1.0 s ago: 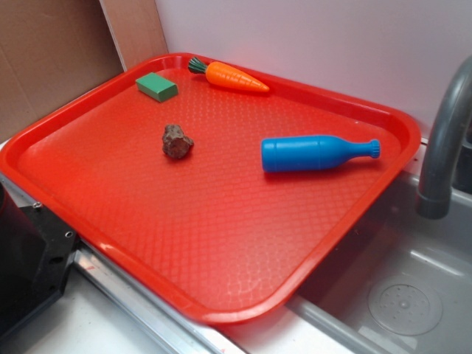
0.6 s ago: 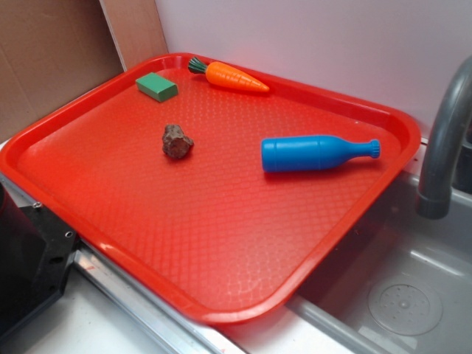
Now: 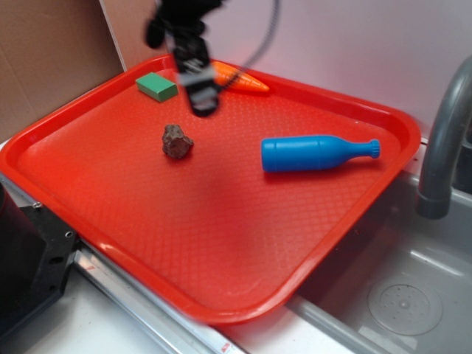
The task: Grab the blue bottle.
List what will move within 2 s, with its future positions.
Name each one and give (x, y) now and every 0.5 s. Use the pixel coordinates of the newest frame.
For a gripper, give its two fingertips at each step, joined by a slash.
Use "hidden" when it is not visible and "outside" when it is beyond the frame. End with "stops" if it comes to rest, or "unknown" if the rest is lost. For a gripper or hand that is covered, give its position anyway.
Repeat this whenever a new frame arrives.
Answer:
blue plastic bottle: (314, 153) (314, 151) (314, 156) (274, 130) (166, 69)
robot's right gripper: (196, 67)/(208, 102) (304, 123)/(307, 160) (323, 162)/(322, 202) (307, 160)/(305, 198) (159, 60)/(167, 83)

